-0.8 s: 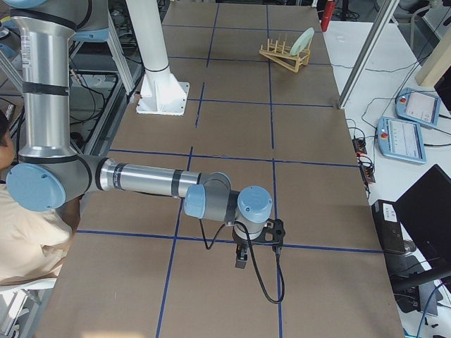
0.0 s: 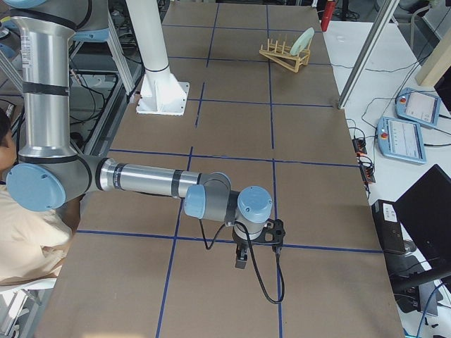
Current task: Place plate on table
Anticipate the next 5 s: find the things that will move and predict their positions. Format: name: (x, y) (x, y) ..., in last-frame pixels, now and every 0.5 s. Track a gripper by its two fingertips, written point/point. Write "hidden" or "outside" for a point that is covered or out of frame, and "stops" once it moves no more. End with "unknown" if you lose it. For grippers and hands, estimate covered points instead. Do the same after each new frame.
right gripper: outside outside outside (293, 15)/(302, 11) (295, 20)/(304, 13) (299, 27)/(310, 19) (303, 31)/(311, 25) (307, 30)/(312, 27) (310, 28)/(313, 26) (313, 26)/(315, 25) (307, 24)/(309, 23)

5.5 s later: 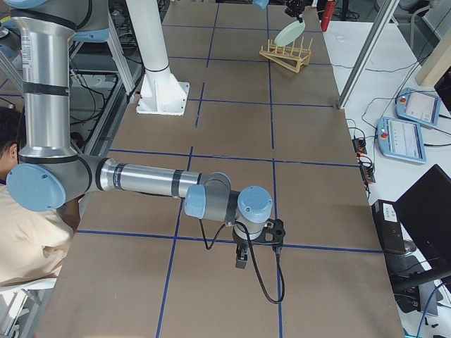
pale green plate: (290, 33) (266, 53) (249, 68) (242, 73) stops
right gripper: (300, 22)/(302, 21) (275, 50)/(276, 50) (256, 70)/(257, 72) (248, 80)/(249, 82) (257, 62)/(258, 65) (268, 29)/(268, 31) outside outside outside outside outside

